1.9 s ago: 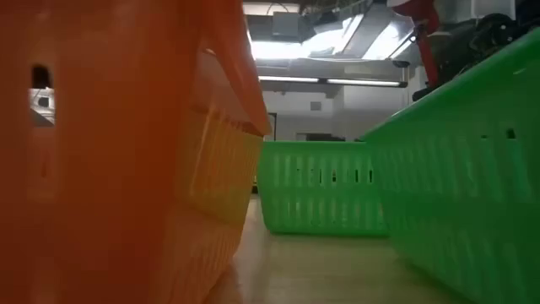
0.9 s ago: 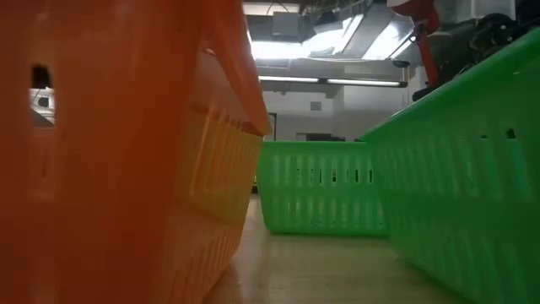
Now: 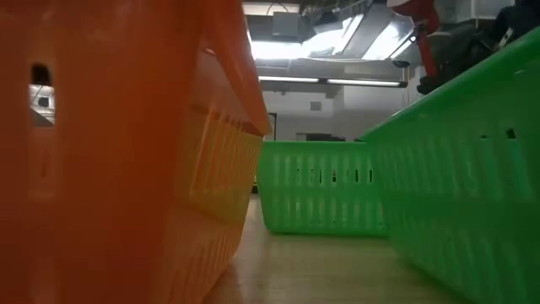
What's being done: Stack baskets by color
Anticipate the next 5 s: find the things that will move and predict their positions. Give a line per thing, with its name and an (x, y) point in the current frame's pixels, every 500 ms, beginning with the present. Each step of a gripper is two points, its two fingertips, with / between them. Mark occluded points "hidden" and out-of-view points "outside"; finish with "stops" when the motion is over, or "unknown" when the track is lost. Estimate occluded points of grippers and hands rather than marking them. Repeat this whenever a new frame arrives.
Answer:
black robot gripper: (418, 89)/(424, 86) (418, 57)/(424, 61) (462, 63)/(475, 60) (498, 68)/(515, 59) outside (527, 64)/(538, 56) (523, 68)/(537, 59) outside outside outside outside

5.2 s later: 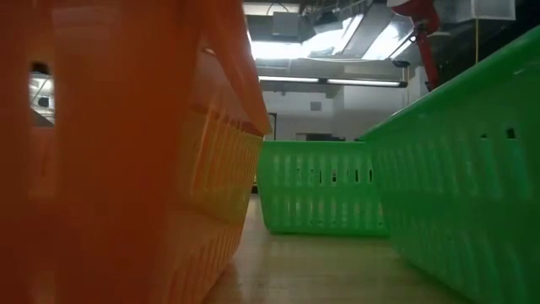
white plastic caddy basket: hidden (523, 30) (473, 46) (469, 74) (482, 104) (488, 128) (488, 117) hidden hidden hidden hidden
black robot gripper: outside outside (432, 19)/(440, 13) (427, 40)/(435, 35) (420, 75)/(428, 72) (421, 100)/(430, 98) (420, 92)/(428, 90) (421, 112)/(429, 110) (421, 129)/(431, 127) (416, 130)/(434, 127) (413, 124)/(434, 120)

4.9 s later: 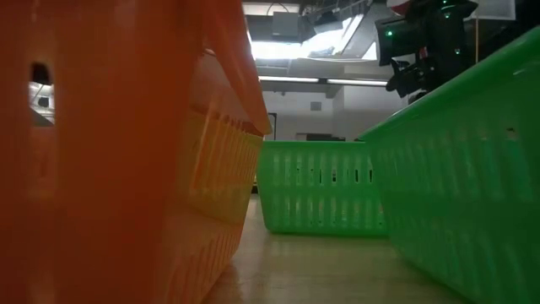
green slotted basket: (331, 187) (331, 187) (331, 187) (331, 184) (333, 175) (334, 166) (332, 179) (332, 185) (332, 185) (330, 186) (326, 113)
black robot gripper: (415, 130)/(435, 127) (405, 93)/(423, 93) (375, 66)/(397, 76) (343, 78)/(374, 92) (351, 105)/(373, 114) (359, 133)/(373, 136) (336, 151)/(359, 155) (350, 154)/(372, 160) (380, 159)/(393, 162) (391, 162)/(398, 164) (346, 93)/(351, 92)

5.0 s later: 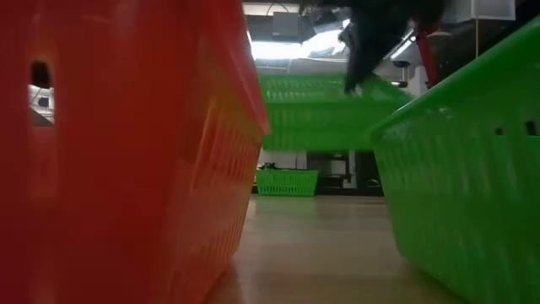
green slotted basket: (326, 113) (288, 104) (286, 119) (286, 145) (288, 158) (292, 165) (292, 165) (292, 171) (292, 180) stops
black robot gripper: (346, 93)/(351, 92) (305, 89)/(308, 89) (302, 115)/(306, 115) (301, 144)/(305, 144) (303, 153)/(308, 153) (306, 152)/(316, 154) (292, 140)/(294, 139) (295, 150)/(305, 151) (314, 128)/(320, 127) (361, 84)/(371, 85) (410, 55)/(431, 57)

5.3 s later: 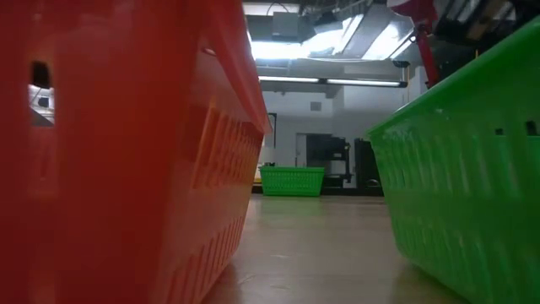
green slotted basket: (483, 176) (483, 176) (483, 176) (480, 171) (469, 114) (407, 80) (313, 63) (287, 111) (294, 138) (293, 144) (294, 149)
black robot gripper: (439, 37)/(467, 41) (423, 87)/(447, 91) (411, 114)/(439, 117) (418, 127)/(429, 127) (398, 80)/(407, 78) (361, 59)/(368, 57) (312, 55)/(316, 53) (291, 106)/(298, 107) (297, 128)/(304, 131) (296, 135)/(303, 137) (296, 141)/(303, 142)

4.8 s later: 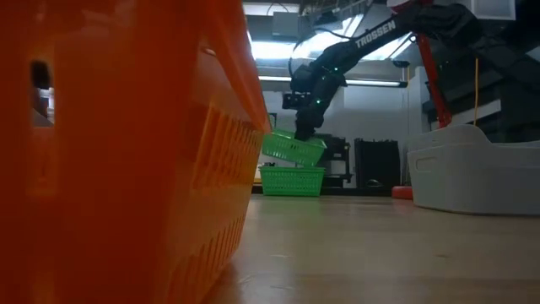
green slotted basket: (293, 148) (296, 150) (292, 163) (292, 167) (291, 175) stops
black robot gripper: (295, 139)/(302, 141) (297, 143)/(304, 144) (295, 153)/(305, 146) (295, 154)/(304, 147) (293, 138)/(300, 133) (280, 120)/(286, 118) (284, 130)/(288, 130) (293, 163)/(297, 163) (301, 175)/(307, 175) (291, 155)/(294, 155) (316, 98)/(320, 98)

